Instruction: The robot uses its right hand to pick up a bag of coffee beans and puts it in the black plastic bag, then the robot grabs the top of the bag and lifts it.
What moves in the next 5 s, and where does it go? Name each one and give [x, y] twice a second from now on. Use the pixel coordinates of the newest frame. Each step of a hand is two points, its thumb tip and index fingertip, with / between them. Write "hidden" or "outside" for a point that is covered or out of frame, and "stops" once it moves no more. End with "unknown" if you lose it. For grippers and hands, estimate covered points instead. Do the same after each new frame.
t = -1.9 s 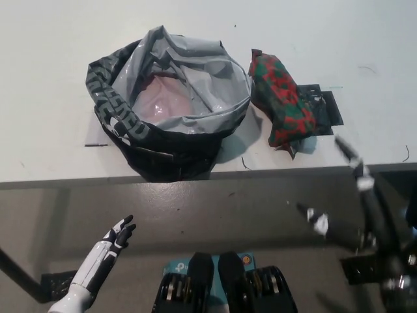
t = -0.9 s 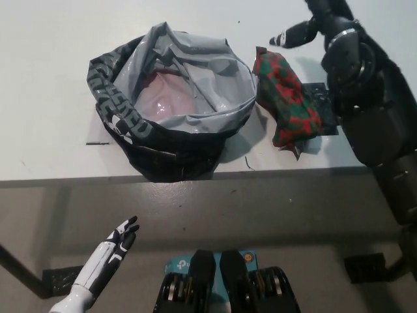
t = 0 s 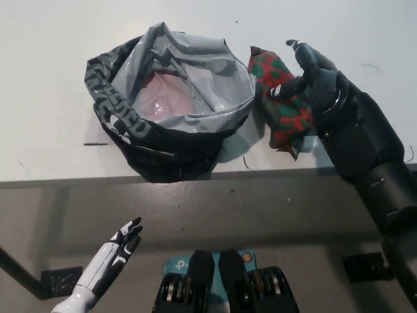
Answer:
left robot hand: [139, 237]/[140, 218] [141, 238]/[141, 218] [142, 239]/[142, 219] [143, 239]/[144, 220] [146, 242]/[147, 222] [148, 246]/[149, 226] stops
right robot hand: [267, 95]/[287, 42] [268, 69]/[287, 6] [280, 38]/[311, 0] [277, 69]/[304, 18] [273, 91]/[296, 32] [268, 76]/[294, 13] [261, 57]/[291, 0] [257, 83]/[278, 24] [254, 106]/[275, 51] [257, 117]/[282, 68] [274, 104]/[291, 70]

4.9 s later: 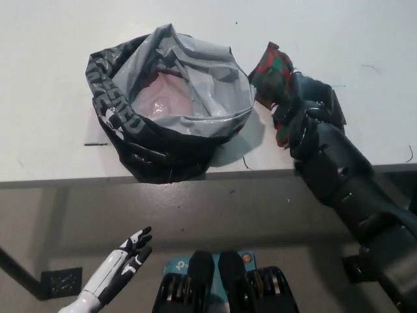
red and green coffee bean bag: [279, 95] [291, 93] [316, 95] [330, 91] [322, 59] [293, 3] hidden [160, 16] [164, 27] [162, 38] [164, 58]
left robot hand: [150, 248]/[150, 228] [151, 246]/[150, 227] [151, 247]/[150, 227] [150, 249]/[150, 229] [150, 250]/[150, 230] [150, 250]/[150, 230] [154, 250]/[152, 230] [156, 249]/[156, 229] [157, 248]/[157, 227] stops
right robot hand: [270, 107]/[287, 70] [286, 93]/[306, 70] [311, 88]/[338, 82] [332, 78]/[352, 82] [330, 48]/[347, 55] [304, 0]/[319, 0] outside [157, 0]/[168, 0] [162, 15]/[178, 0] [160, 30]/[173, 0] [163, 55]/[169, 19]

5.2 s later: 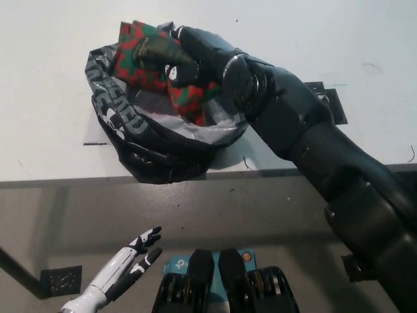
red and green coffee bean bag: [167, 68] [172, 80] [175, 91] [175, 91] [175, 91] [175, 91] [175, 91] [175, 91] [175, 91] [175, 90] [172, 89]
right robot hand: [167, 68]/[171, 31] [171, 78]/[163, 31] [169, 89]/[142, 28] [192, 44]/[199, 0] [223, 48]/[233, 0] [227, 77]/[238, 13] [225, 95]/[237, 35] [227, 110]/[237, 62] [235, 110]/[243, 81] [238, 83]/[247, 61] [236, 53]/[251, 34]

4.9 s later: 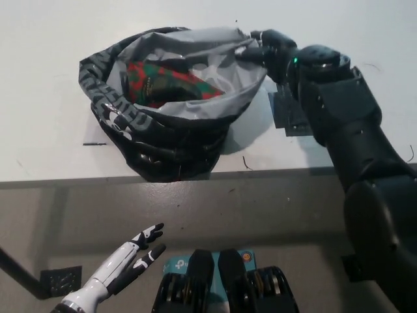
red and green coffee bean bag: [172, 89] hidden hidden hidden hidden hidden hidden hidden [162, 97] [182, 85] hidden
black plastic bag: [169, 100] [151, 87] [134, 78] [138, 65] [146, 53] [106, 57] [128, 54] [152, 89] [163, 95] [182, 85] [208, 70]
left robot hand: [165, 245]/[163, 224] [166, 244]/[165, 222] [169, 244]/[168, 223] [173, 248]/[172, 226] [181, 254]/[181, 231] [194, 263]/[195, 237] [196, 264]/[197, 238] [201, 259]/[200, 234] [209, 259]/[208, 233] [208, 262]/[207, 237] [208, 268]/[207, 242]
right robot hand: [236, 53]/[251, 34] outside outside outside outside outside outside [147, 10]/[153, 0] [188, 57]/[207, 6] outside outside

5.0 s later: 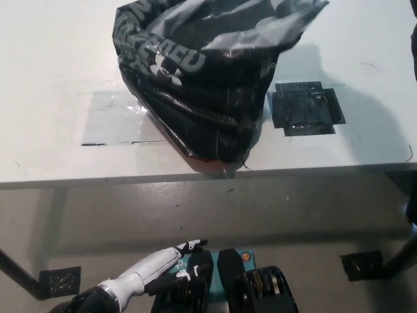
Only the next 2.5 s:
left robot hand: [208, 268]/[207, 242] [205, 269]/[204, 244] [197, 263]/[196, 240] [186, 241]/[182, 223] [167, 232]/[165, 217] [154, 268]/[154, 258]
right robot hand: outside outside [335, 27]/[368, 0] [363, 189]/[387, 112] [313, 262]/[341, 192] [308, 303]/[337, 244]

